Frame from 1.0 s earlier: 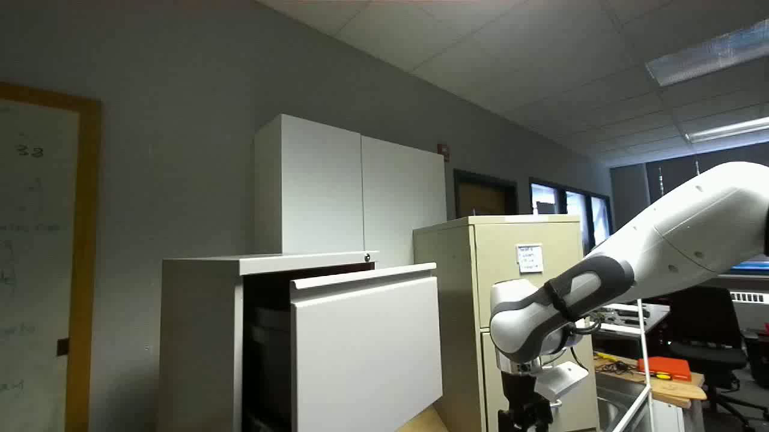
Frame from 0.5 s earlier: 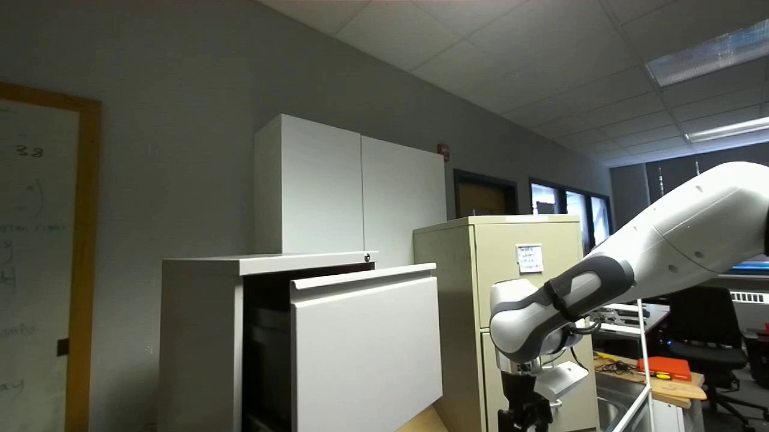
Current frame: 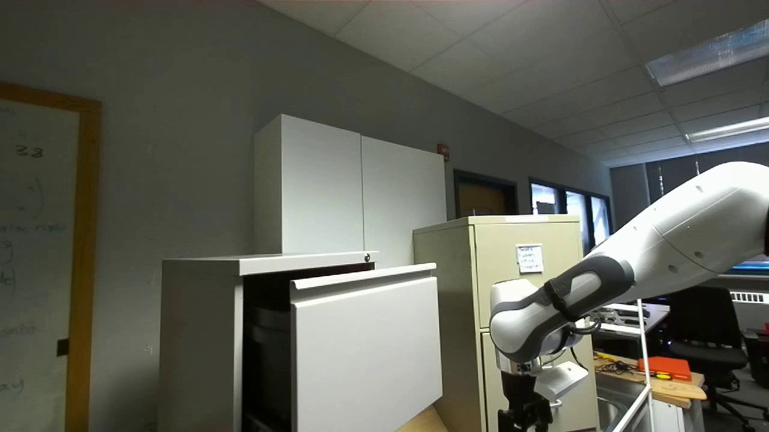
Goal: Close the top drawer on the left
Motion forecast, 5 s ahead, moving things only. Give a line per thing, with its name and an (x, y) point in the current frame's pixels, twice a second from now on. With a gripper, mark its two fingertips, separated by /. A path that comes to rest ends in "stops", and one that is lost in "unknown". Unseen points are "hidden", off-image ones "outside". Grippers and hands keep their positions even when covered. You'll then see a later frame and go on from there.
light gray cabinet drawer: (345, 350) (345, 350) (345, 350) (345, 350) (345, 350) (345, 350) (345, 350) (343, 350) (338, 349) (329, 348) (318, 346)
gripper: outside outside outside (487, 398)/(461, 412) (452, 364)/(439, 368) (432, 316)/(432, 317) (418, 296)/(418, 296) (399, 293)/(399, 293) (381, 281)/(381, 281) (360, 280)/(360, 280) (343, 279)/(342, 279)

